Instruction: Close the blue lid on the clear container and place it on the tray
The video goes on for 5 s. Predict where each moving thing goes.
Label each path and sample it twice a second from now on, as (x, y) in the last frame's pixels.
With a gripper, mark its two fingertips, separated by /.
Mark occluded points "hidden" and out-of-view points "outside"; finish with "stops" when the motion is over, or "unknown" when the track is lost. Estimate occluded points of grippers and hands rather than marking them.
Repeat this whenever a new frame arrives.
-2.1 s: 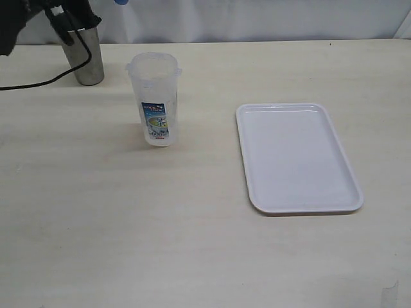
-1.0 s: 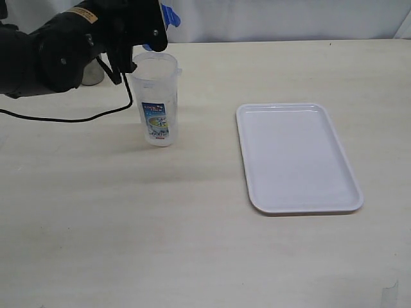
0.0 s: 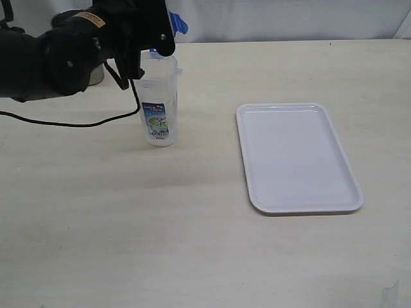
blue lid: (156, 28) (155, 27) (155, 22) (158, 22) (157, 26) (155, 24) (164, 30) (163, 25) (162, 24) (158, 23) (141, 16)
robot's left gripper: (147, 2)/(148, 4) outside/(151, 1) outside outside (145, 1)/(146, 3) outside/(143, 2) (152, 5)/(153, 7) outside/(150, 1) (150, 2)/(151, 4) (144, 2)/(145, 4) outside

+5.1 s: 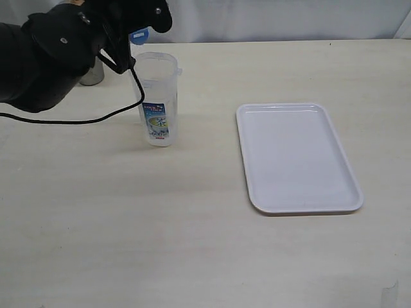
blue lid: (137, 14) hidden (147, 21) (146, 26) (139, 23) (131, 25) (132, 28) (139, 31) (145, 33) (146, 35) (148, 38)
robot's left gripper: outside outside outside (147, 5)/(148, 7) (141, 8)/(142, 10) (123, 12)/(125, 14) (125, 15)/(126, 17) (139, 14)/(140, 16) (146, 15)/(147, 18) (150, 17)/(151, 20) (153, 21)/(154, 23)

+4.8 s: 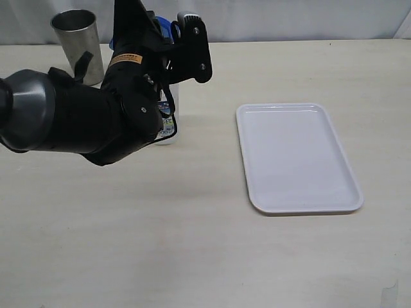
blue lid: (148, 37) (150, 40) (152, 44) (152, 46) (154, 45) (156, 49) (156, 53) (155, 54) (155, 50) stops
robot's left gripper: (150, 20)/(150, 22) (151, 22)/(152, 24) (149, 24)/(149, 26) (155, 34)/(155, 36) (152, 30)/(152, 33) (154, 34)/(155, 36) (157, 46)/(158, 48) (157, 57)/(158, 59) (159, 63)/(160, 65) (156, 59)/(157, 61) (156, 56)/(157, 58)

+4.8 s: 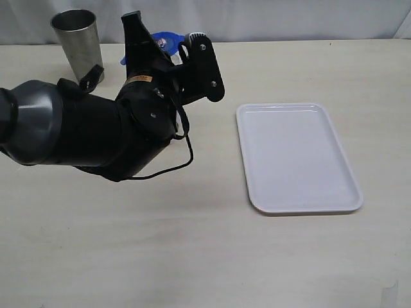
blue lid: (158, 47) (157, 54) (155, 50) (156, 47) (154, 47) (154, 47) (156, 50) (158, 49) (153, 42) (151, 54) (150, 58)
robot's left gripper: (161, 60)/(162, 62) (158, 57)/(159, 59) (161, 65)/(162, 67) (166, 72)/(167, 74) (163, 71)/(163, 73) (163, 72)/(164, 74) (161, 66)/(166, 79) (159, 61)/(168, 84) (156, 59)/(161, 70) (157, 55)/(162, 66) (157, 55)/(162, 66)

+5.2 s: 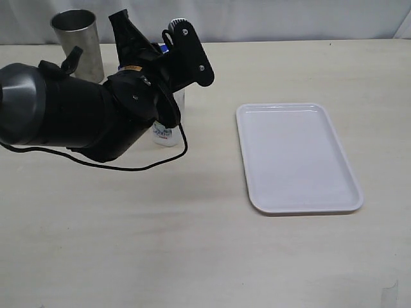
blue lid: (150, 58) (126, 105) (116, 124) (116, 124) (116, 124) (116, 124) (116, 124) (116, 124) (110, 120) (100, 110) (84, 51)
robot's left gripper: (157, 54)/(162, 65) (139, 35)/(146, 45) (59, 42)/(71, 48) (56, 97)/(68, 96) (87, 122)/(99, 141) (91, 139)/(85, 164) (106, 132)/(100, 156) (104, 133)/(100, 149) (99, 137)/(99, 138) (91, 100)/(92, 101) (41, 46)/(42, 47)

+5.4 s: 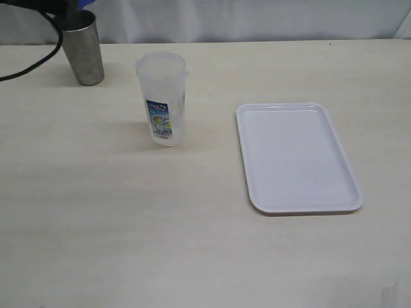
blue lid: (72, 0) (200, 38) (190, 64) (189, 44) (190, 46) (190, 52) (185, 50) (179, 48) (170, 42) (170, 49) (166, 47)
clear plastic container: (162, 99) (162, 99) (162, 99) (162, 99) (169, 97) (175, 94) (176, 90) (174, 88) (164, 92) stops
robot's left gripper: outside (171, 24)/(171, 24) (170, 51)/(171, 51) (170, 24)/(171, 23) (167, 31)/(167, 31) (170, 40)/(171, 40) (157, 40)/(158, 39) (146, 37)/(147, 36) (140, 32)/(141, 31) (138, 41)/(138, 40) (133, 40)/(134, 40)

